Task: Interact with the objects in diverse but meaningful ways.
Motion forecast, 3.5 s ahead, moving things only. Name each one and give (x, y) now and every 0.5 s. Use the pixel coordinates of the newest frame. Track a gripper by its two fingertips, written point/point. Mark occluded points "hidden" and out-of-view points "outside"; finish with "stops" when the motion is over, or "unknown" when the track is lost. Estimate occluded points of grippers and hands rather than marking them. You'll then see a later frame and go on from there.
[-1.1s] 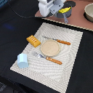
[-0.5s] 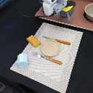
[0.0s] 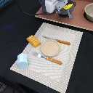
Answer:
gray toy saucepan: (67, 8) (68, 7) (70, 10) (69, 10) (66, 9) (66, 10) (66, 11) (66, 11)
yellow toy food: (68, 7) (69, 6) (71, 9) (70, 9) (68, 9) (67, 9) (67, 10) (67, 10)
gripper: (60, 10)/(61, 10) (62, 9)/(62, 9) (64, 12)/(65, 12) (64, 12)/(64, 12) (60, 11)/(61, 11) (62, 10)/(62, 9) (62, 10)/(68, 7) (63, 1)/outside

